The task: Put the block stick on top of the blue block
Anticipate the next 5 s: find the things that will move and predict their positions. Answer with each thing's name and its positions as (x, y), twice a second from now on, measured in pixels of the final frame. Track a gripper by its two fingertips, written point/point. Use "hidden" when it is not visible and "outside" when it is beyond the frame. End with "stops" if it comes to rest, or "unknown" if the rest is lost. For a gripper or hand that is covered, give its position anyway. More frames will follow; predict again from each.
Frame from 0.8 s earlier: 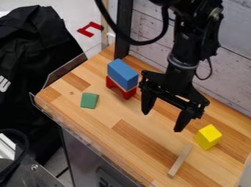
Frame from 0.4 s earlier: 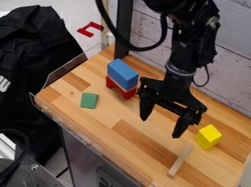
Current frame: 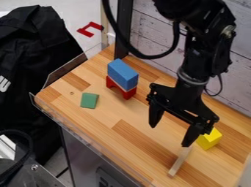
plain wooden block stick: (180, 161) (180, 161) (180, 161) (181, 155) (181, 145) (174, 123) (162, 93) (149, 68) (133, 63) (120, 59) (122, 65)
black robot gripper: (153, 126)/(185, 146) (157, 142)/(188, 162) (161, 154)/(190, 173) (166, 154)/(190, 169) (172, 147)/(186, 154) (169, 127)/(179, 129) (160, 97)/(169, 97) (149, 73)/(158, 71) (133, 67)/(142, 65) (121, 64)/(129, 61) (123, 70)/(131, 67)

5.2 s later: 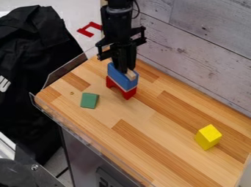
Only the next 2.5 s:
black robot gripper: (124, 73)/(132, 69) (126, 75)/(134, 72) (120, 77)/(138, 69) (121, 68)/(147, 60) (139, 65)/(173, 65) (151, 98)/(187, 107)

